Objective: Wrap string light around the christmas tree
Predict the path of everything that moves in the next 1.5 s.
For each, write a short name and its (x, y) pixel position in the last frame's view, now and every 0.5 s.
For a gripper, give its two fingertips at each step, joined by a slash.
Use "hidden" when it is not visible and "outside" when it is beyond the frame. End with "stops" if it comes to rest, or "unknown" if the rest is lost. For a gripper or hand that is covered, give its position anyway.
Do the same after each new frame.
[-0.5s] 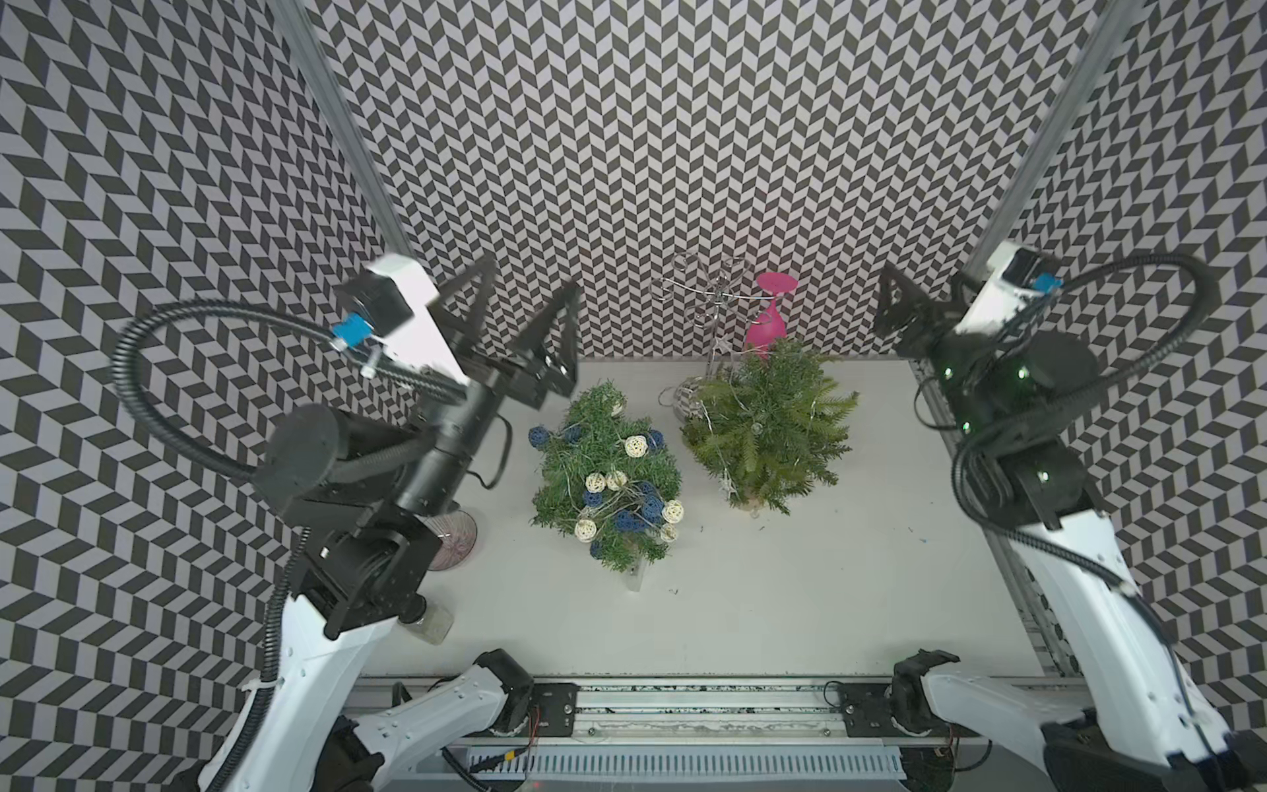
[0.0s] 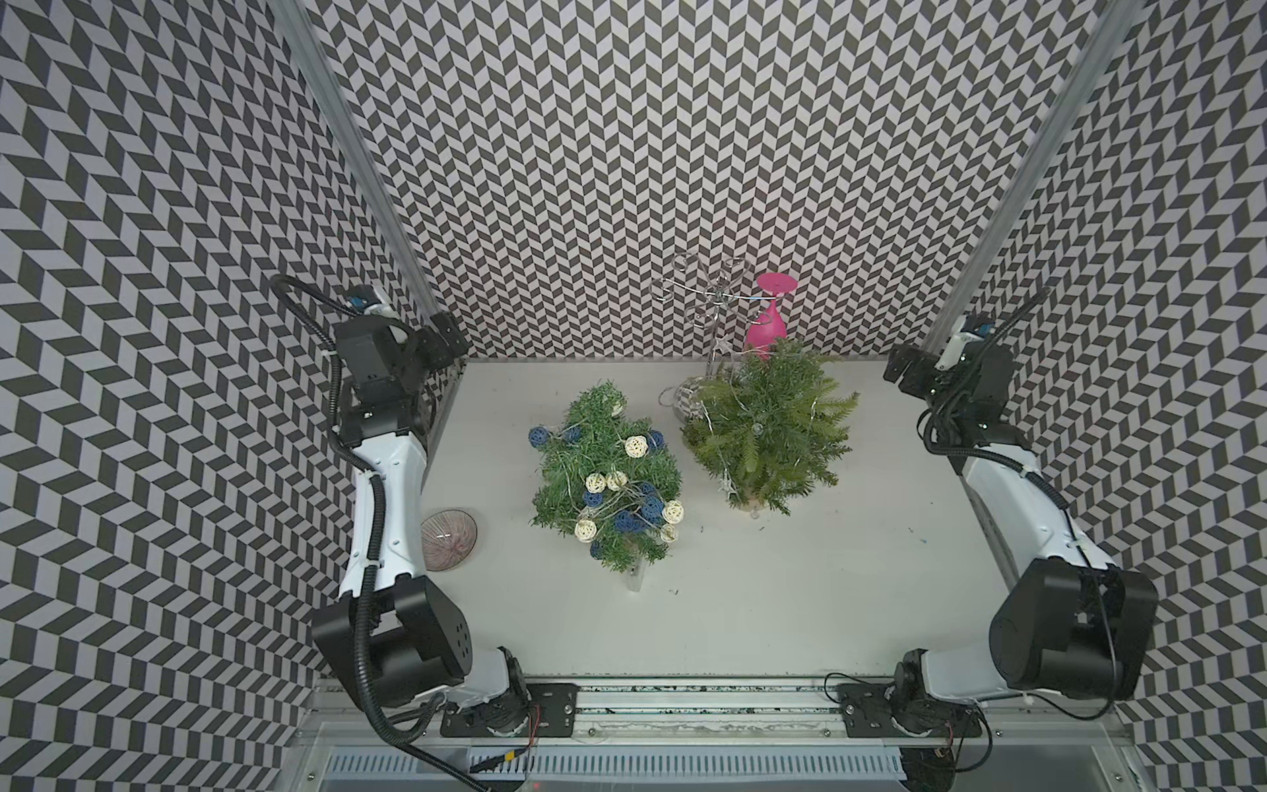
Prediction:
left gripper: (440, 315)/(451, 313) (511, 416)/(521, 410) (535, 457)/(541, 451) (535, 481)/(544, 479)
right gripper: (889, 354)/(899, 346) (845, 422)/(851, 416) (830, 479)/(835, 471) (837, 461)/(845, 451)

